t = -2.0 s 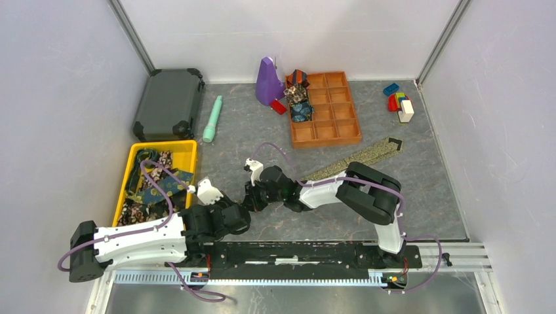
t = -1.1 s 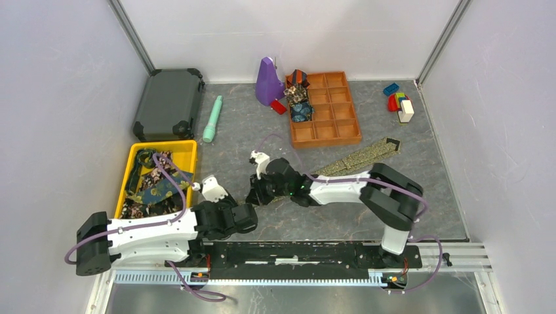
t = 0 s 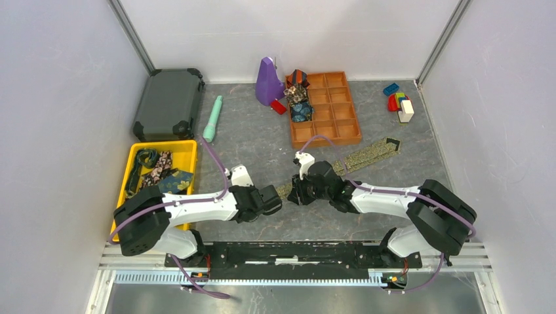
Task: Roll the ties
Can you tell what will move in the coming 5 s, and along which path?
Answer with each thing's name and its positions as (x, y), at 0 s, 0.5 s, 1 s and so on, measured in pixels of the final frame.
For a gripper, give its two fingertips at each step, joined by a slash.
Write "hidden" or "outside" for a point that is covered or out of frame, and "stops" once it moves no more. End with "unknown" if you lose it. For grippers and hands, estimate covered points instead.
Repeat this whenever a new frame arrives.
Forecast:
robot's left gripper: (251, 201)/(253, 200) (249, 201)/(259, 197) (239, 197)/(250, 191) (236, 200)/(245, 195) (242, 198)/(252, 193) (250, 195)/(250, 195) (251, 197)/(251, 197) (253, 198)/(253, 198) (255, 191)/(255, 191) (226, 187)/(230, 185) (185, 198)/(201, 188)
robot's right gripper: (288, 198)/(291, 196) (285, 197)/(288, 195) (266, 198)/(273, 193) (252, 200)/(259, 195) (258, 198)/(266, 193) (263, 198)/(271, 194) (261, 198)/(268, 193) (263, 199)/(271, 195) (262, 198)/(270, 194) (254, 201)/(262, 195) (221, 215)/(230, 205)

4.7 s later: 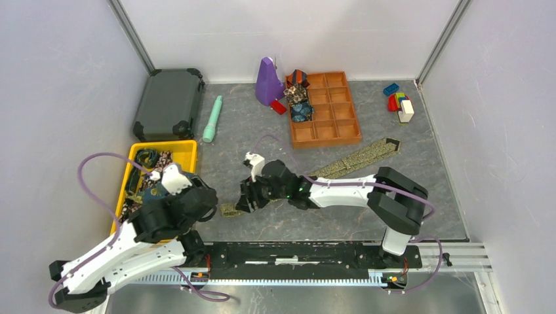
robot's left gripper: (200, 199)/(214, 190) (176, 199)/(191, 188) (172, 201)/(186, 190) (172, 201)/(186, 190) (175, 198)/(190, 189) (203, 194)/(220, 189) (239, 201)/(247, 200) (255, 202)/(260, 202) (253, 195)/(257, 195) (247, 197)/(251, 197) (243, 197)/(249, 196)
robot's right gripper: (237, 207)/(245, 200) (214, 216)/(224, 206) (217, 216)/(227, 206) (224, 215)/(228, 212) (234, 206)/(236, 205) (250, 196)/(251, 195) (247, 182)/(248, 181) (248, 180)/(249, 180) (250, 182)/(252, 182) (250, 182)/(252, 182) (258, 189)/(258, 189)

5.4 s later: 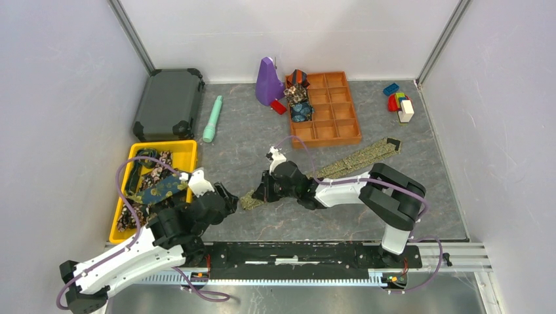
robot's left gripper: (225, 202)/(237, 197) (230, 205)/(243, 201) (236, 209)/(248, 205) (240, 209)/(248, 207) (242, 208)/(246, 207) (244, 206)/(244, 206) (242, 207)/(242, 207) (243, 204)/(243, 204) (243, 202)/(243, 202) (245, 201)/(245, 201) (249, 203)/(249, 203)

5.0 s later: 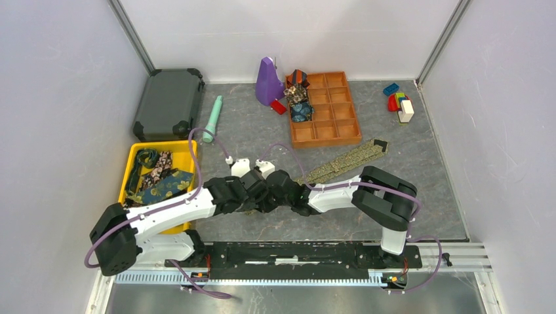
robot's left gripper: (250, 203)/(250, 203) (255, 201)/(255, 201) (259, 201)/(259, 201) (261, 200)/(265, 200) (262, 196)/(267, 195) (252, 194)/(253, 194) (234, 203)/(245, 200) (237, 207)/(248, 203) (243, 206)/(254, 203) stops
robot's right gripper: (252, 206)/(252, 206) (257, 205)/(257, 205) (269, 200)/(271, 199) (286, 200)/(289, 199) (281, 198)/(286, 195) (268, 196)/(277, 192) (257, 193)/(265, 189) (261, 196)/(265, 194) stops

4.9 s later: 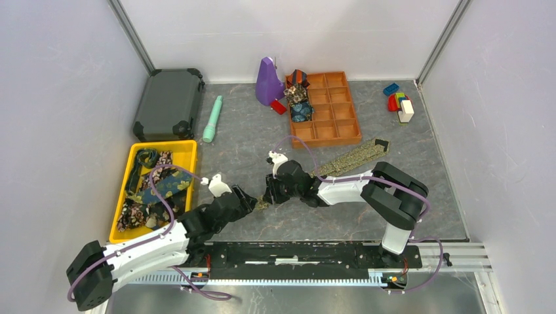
olive patterned tie: (317, 175) (317, 175) (317, 175) (314, 177) (312, 178) (311, 178) (309, 179) stops
robot's left gripper: (246, 204)/(256, 199) (247, 205)/(254, 201) (252, 203)/(252, 203) (248, 203)/(249, 203) (243, 205)/(243, 205) (241, 206)/(241, 206) (241, 205)/(241, 205) (240, 205)/(241, 205) (243, 206)/(244, 206) (246, 205)/(247, 205) (248, 203)/(250, 203)
robot's right gripper: (264, 199)/(267, 197) (264, 199)/(267, 197) (263, 199)/(267, 197) (260, 192)/(266, 188) (255, 201)/(258, 199) (252, 209)/(255, 207) (250, 208)/(252, 206) (244, 211)/(246, 210) (247, 212)/(249, 210) (257, 206)/(259, 205) (264, 206)/(266, 205)

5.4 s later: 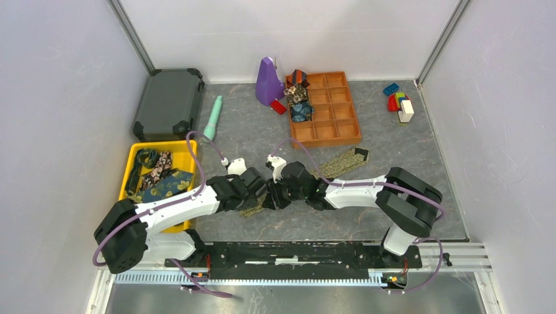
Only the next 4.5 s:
robot's left gripper: (246, 203)/(254, 201) (244, 200)/(259, 196) (231, 199)/(245, 194) (224, 206)/(237, 202) (226, 208)/(239, 205) (225, 196)/(235, 194) (230, 193)/(236, 192) (236, 196)/(241, 195) (238, 203)/(243, 202) (238, 206)/(243, 205)
robot's right gripper: (263, 205)/(265, 204) (262, 204)/(265, 202) (254, 203)/(262, 197) (247, 203)/(254, 198) (251, 203)/(256, 200) (251, 202)/(259, 196) (262, 216)/(264, 215) (254, 220)/(254, 220) (250, 216)/(250, 216) (248, 213)/(248, 213)

